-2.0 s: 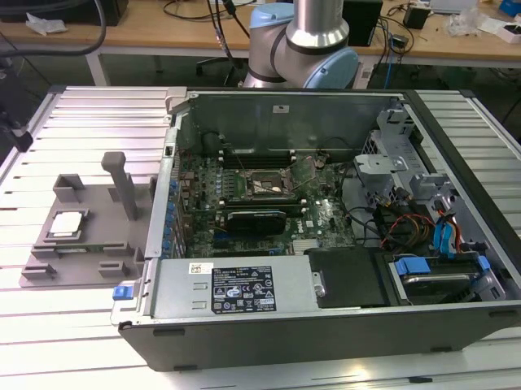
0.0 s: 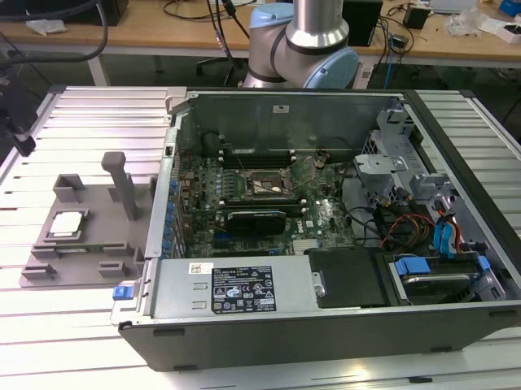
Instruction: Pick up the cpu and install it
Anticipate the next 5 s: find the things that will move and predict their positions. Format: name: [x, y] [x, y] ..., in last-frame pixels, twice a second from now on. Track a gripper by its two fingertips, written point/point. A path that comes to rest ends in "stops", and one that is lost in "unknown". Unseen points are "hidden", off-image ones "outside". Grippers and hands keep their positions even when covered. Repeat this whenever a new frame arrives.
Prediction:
gripper: [36, 160]/outside [37, 161]/outside [38, 163]/outside [39, 165]/outside [41, 168]/outside [44, 173]/outside [50, 177]/outside [50, 178]/outside [51, 179]/outside stops

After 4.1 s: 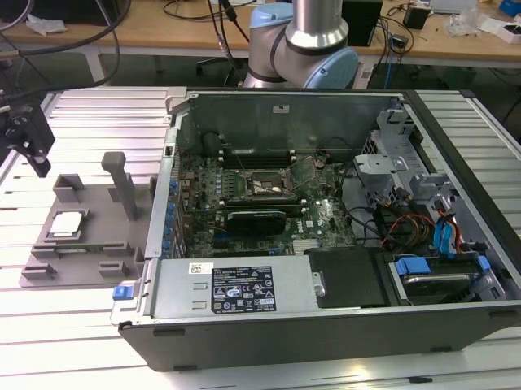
gripper: [51, 179]/outside [51, 181]/[0, 182] [52, 182]/[1, 183] [53, 183]/[2, 184] [53, 184]/[3, 185] [54, 185]/[3, 186] [55, 186]/[4, 187] stops

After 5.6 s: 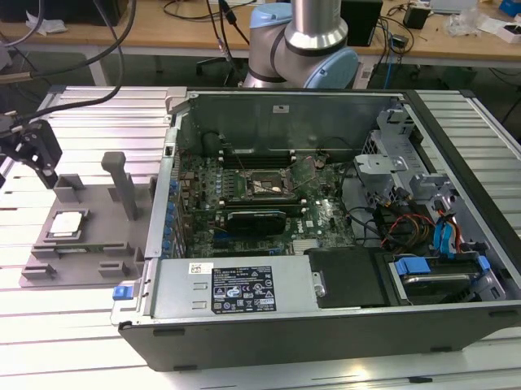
gripper: [57, 191]/[8, 192] [58, 191]/[9, 193] [58, 192]/[9, 194] [59, 193]/[10, 195] [59, 194]/[11, 195] [60, 195]/[11, 196] [61, 196]/[12, 197] [62, 199]/[14, 200] [65, 202]/[18, 204] [67, 203]/[20, 206] [68, 203]/[21, 206]

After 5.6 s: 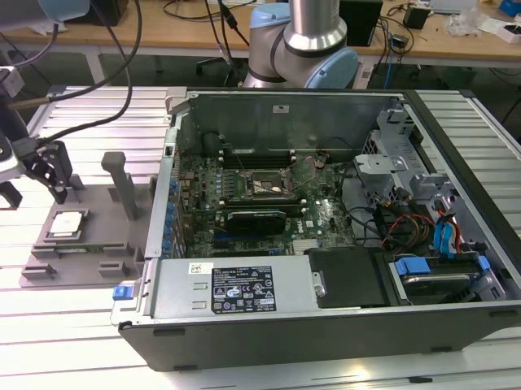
gripper: [66, 205]/[24, 208] [67, 206]/[25, 209] [68, 207]/[26, 210] [69, 208]/[28, 211] [72, 211]/[31, 214] [77, 214]/[36, 217] [80, 217]/[40, 220] [84, 220]/[45, 224] [87, 223]/[49, 226] stops

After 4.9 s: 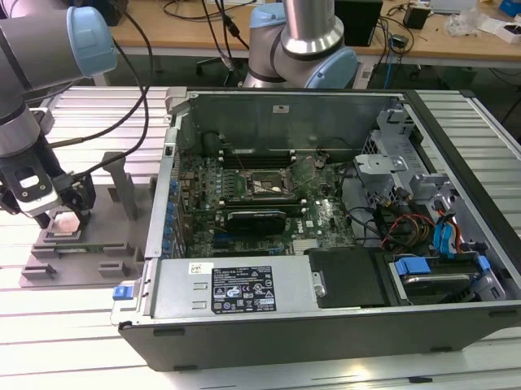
silver square CPU chip: [66, 223] [66, 223] [66, 223] [65, 223] [65, 223] [65, 223] [65, 223] [64, 219] [62, 218] stops

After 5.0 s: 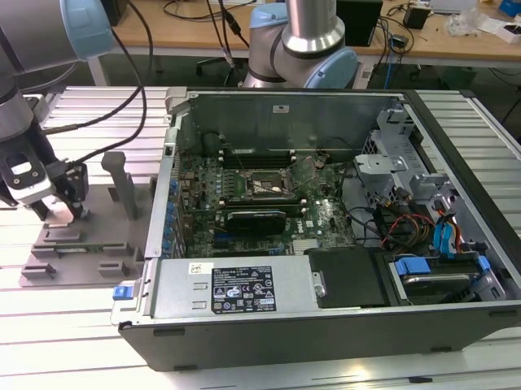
silver square CPU chip: [59, 214] [58, 212] [56, 210] [54, 208] [53, 206] [51, 203] [49, 201] [47, 199] [45, 196] [42, 193] [41, 191]
gripper: [80, 219]/[51, 221] [79, 216]/[50, 218] [78, 214]/[48, 216] [77, 212]/[47, 215] [76, 210]/[46, 212] [74, 208]/[44, 210] [73, 205]/[42, 208] [71, 202]/[40, 204] [70, 199]/[38, 202] [68, 195]/[36, 198] [66, 193]/[34, 195]

